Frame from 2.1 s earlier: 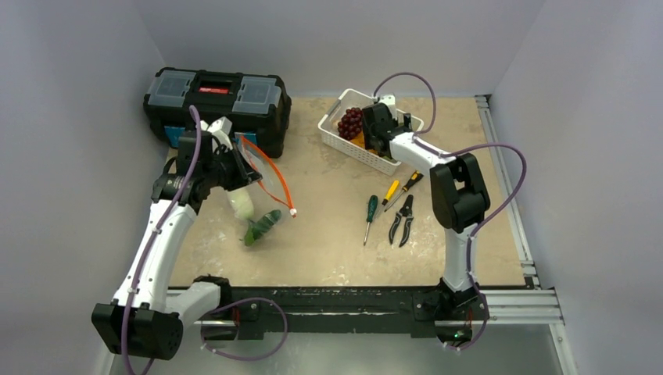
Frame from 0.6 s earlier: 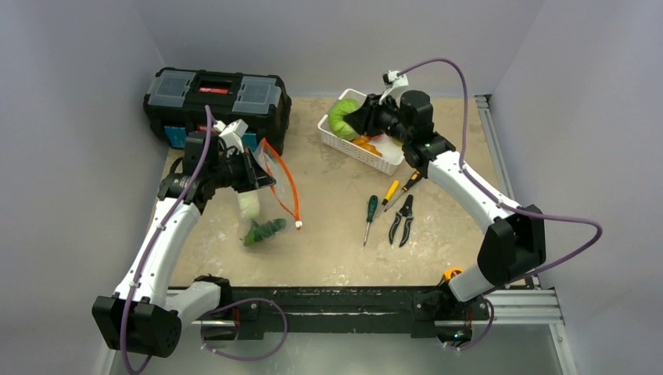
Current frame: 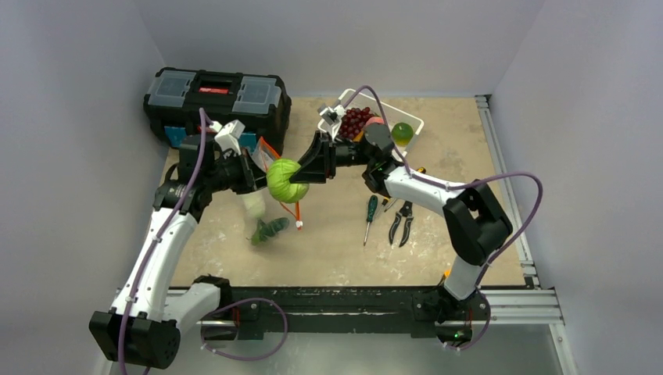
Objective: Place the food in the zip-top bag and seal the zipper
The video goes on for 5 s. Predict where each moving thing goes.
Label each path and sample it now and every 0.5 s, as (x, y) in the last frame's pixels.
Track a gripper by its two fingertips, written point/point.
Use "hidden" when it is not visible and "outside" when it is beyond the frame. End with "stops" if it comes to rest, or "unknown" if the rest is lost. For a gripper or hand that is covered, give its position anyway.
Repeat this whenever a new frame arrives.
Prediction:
clear zip-top bag with orange zipper: (268, 197) (270, 195) (271, 197) (277, 197) (278, 198) (280, 203) (281, 205) (278, 209) stops
green cabbage: (287, 180) (290, 176) (292, 180) (285, 177) (289, 177) (282, 202) (281, 206) (279, 210) stops
dark green cucumber: (270, 229) (275, 227) (276, 226) (286, 227) (287, 228) (281, 233) (279, 236) (276, 240) stops
robot's right gripper: (290, 178)/(289, 172) (292, 174)/(295, 169) (290, 182)/(298, 176) (277, 182)/(293, 168) (279, 183)/(298, 167) (282, 182)/(301, 163) (302, 163)/(327, 151) (350, 130)/(379, 131) (363, 130)/(390, 134) (364, 122)/(387, 127) (371, 127)/(386, 129)

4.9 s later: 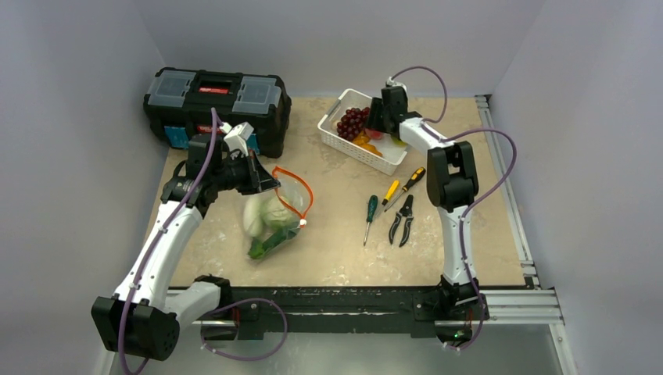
pink-red peach: (376, 128) (386, 117) (341, 148) (309, 173) (293, 188) (281, 201) (289, 201) (296, 200) (296, 200) (295, 199) (291, 196)
robot's right gripper: (370, 125)/(383, 127) (377, 111)/(394, 113) (332, 151)/(347, 147) (297, 183)/(305, 174) (279, 204)/(287, 196) (270, 201)/(279, 193) (276, 202)/(288, 190) (289, 186)/(306, 175) (314, 196)/(329, 193) (305, 205)/(317, 204) (302, 211)/(305, 211)

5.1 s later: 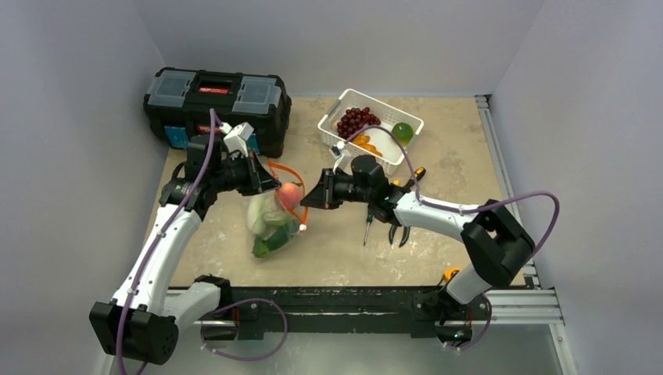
clear zip-top bag with orange zipper: (276, 208) (301, 200) (285, 188) (285, 191) (259, 203) stops
green cabbage: (276, 211) (305, 208) (280, 200) (281, 208) (247, 217) stops
pink-red peach: (290, 195) (294, 184) (275, 169) (276, 178) (251, 192) stops
dark green cucumber: (275, 240) (325, 221) (302, 211) (303, 214) (267, 231) stops
white radish with green leaves: (257, 221) (310, 224) hidden hidden (232, 212) stops
robot's left gripper: (280, 184)/(280, 184) (275, 196)/(276, 196) (271, 180)/(271, 180) (265, 192)/(266, 192) (260, 184)/(261, 184) stops
robot's right gripper: (301, 202)/(302, 202) (300, 182)/(301, 182) (302, 172)/(303, 171) (300, 182)/(301, 182) (293, 173)/(300, 168) (299, 147)/(326, 139) (357, 120)/(388, 121) (378, 130)/(402, 123) (392, 129)/(414, 122) (392, 132)/(410, 126) (391, 121)/(405, 118)

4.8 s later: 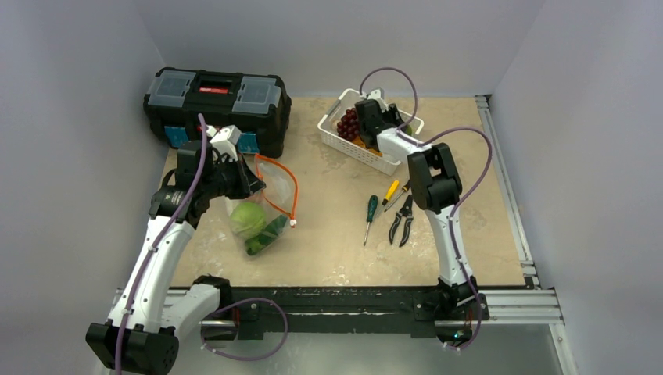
yellow-green citrus fruit: (401, 132) (369, 129) (328, 159) (295, 177) (282, 189) (276, 206) (276, 206) (276, 206) (275, 206) (273, 205) (268, 205)
robot's right gripper: (394, 130)/(406, 126) (376, 103)/(393, 103) (321, 157)/(327, 156) (300, 170)/(305, 164) (274, 187)/(281, 180) (272, 193)/(285, 181) (294, 205)/(309, 189) (280, 234)/(297, 219) (275, 215)/(291, 208) (282, 210)/(284, 209) (274, 213)/(276, 212)

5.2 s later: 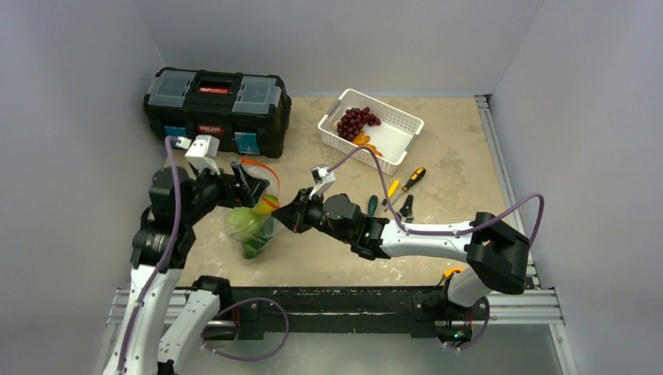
clear zip-top bag with orange zipper: (254, 210) (286, 201) (305, 196) (315, 194) (325, 192) (329, 200) (331, 216) (331, 228) stops
green cabbage: (243, 223) (283, 216) (305, 212) (315, 208) (324, 205) (324, 212) (319, 226) (316, 237) stops
yellow-green citrus fruit: (265, 205) (286, 191) hidden hidden hidden hidden hidden (342, 222) stops
dark green cucumber: (260, 237) (302, 225) (318, 218) (316, 216) (314, 214) (310, 219) (303, 228) (298, 236) stops
white radish with green leaves: hidden hidden hidden hidden (338, 212) (334, 222) (327, 239) (322, 251) stops
robot's left gripper: (240, 177)/(267, 181) (237, 181)/(264, 185) (302, 185)/(319, 204) (317, 177)/(332, 199) (317, 174)/(326, 184) (321, 184)/(321, 185) (320, 202)/(320, 203) (321, 215)/(321, 216) stops
robot's right gripper: (274, 211)/(276, 211) (292, 188)/(294, 188) (322, 171)/(323, 171) (318, 171)/(320, 173) (314, 169)/(316, 170) (308, 162)/(331, 173) (332, 165)/(350, 134) (317, 200)/(309, 179) (314, 203)/(308, 181) (310, 206)/(307, 193) (310, 205)/(308, 196)

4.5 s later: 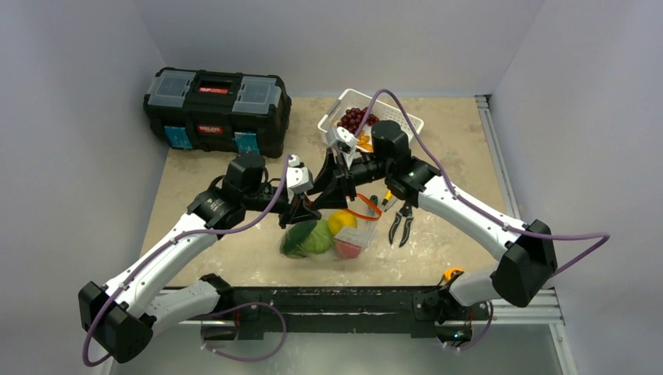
clear zip-top bag with orange zipper: (331, 228) (331, 228) (331, 227) (331, 227) (332, 229) (332, 231) (332, 231) (330, 228) (329, 227) (320, 225) (315, 226)
green cabbage: (316, 237) (316, 237) (316, 235) (316, 234) (316, 233) (316, 231) (316, 230) (314, 232) (314, 230) (307, 228) (302, 227)
pink-red peach: (348, 246) (348, 246) (347, 247) (347, 247) (343, 250) (338, 254) (337, 255) (340, 251) (342, 249) (334, 243) (328, 244)
dark green cucumber: (298, 236) (298, 236) (297, 234) (297, 232) (299, 227) (300, 223) (300, 221) (296, 227) (295, 226) (291, 223) (286, 222)
robot's left gripper: (321, 215)/(321, 216) (321, 215)/(321, 216) (322, 207)/(323, 215) (323, 204)/(325, 211) (318, 201)/(319, 202) (328, 203)/(330, 215) (331, 206)/(331, 211) (328, 200)/(330, 213) (328, 200)/(329, 210) (322, 199)/(322, 199) (320, 197)/(321, 201)
robot's right gripper: (310, 206)/(307, 193) (310, 205)/(308, 197) (310, 200)/(309, 198) (310, 198)/(310, 196) (319, 192)/(319, 189) (316, 194)/(316, 192) (315, 194)/(315, 192) (315, 195)/(314, 193) (316, 195)/(316, 193) (321, 188)/(321, 186) (322, 200)/(322, 198)

